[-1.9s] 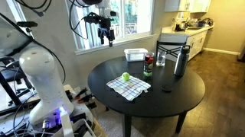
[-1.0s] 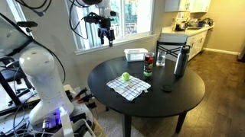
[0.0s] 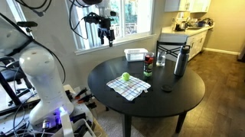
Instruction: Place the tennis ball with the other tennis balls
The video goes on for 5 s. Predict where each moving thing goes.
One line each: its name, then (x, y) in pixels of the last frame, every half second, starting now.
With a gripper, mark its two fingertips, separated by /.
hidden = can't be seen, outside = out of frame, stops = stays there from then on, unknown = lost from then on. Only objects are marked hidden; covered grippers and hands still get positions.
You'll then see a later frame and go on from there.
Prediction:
gripper: (111, 47)/(103, 44) (114, 49)/(107, 46) (122, 56)/(115, 52) (125, 65)/(119, 60) (129, 68)/(123, 64) (130, 69)/(124, 65) (129, 70)/(123, 66) (128, 74)/(122, 70) (128, 77)/(122, 73) (127, 79)/(121, 75) (128, 80)/(122, 76)

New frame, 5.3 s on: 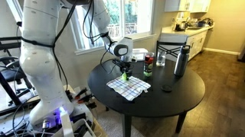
yellow-green tennis ball: (126, 76) (127, 72) (130, 64) (133, 57) (138, 50) (142, 48) (146, 48) (147, 50) (148, 53) (149, 55) (149, 56)
gripper: (127, 80)/(123, 77) (130, 75)/(125, 73) (132, 68)/(127, 66) (136, 58)/(131, 57) (142, 52)/(136, 52) (146, 51)/(141, 50) (149, 50)/(144, 49) (150, 52)/(146, 51) (152, 52)/(147, 51) stops

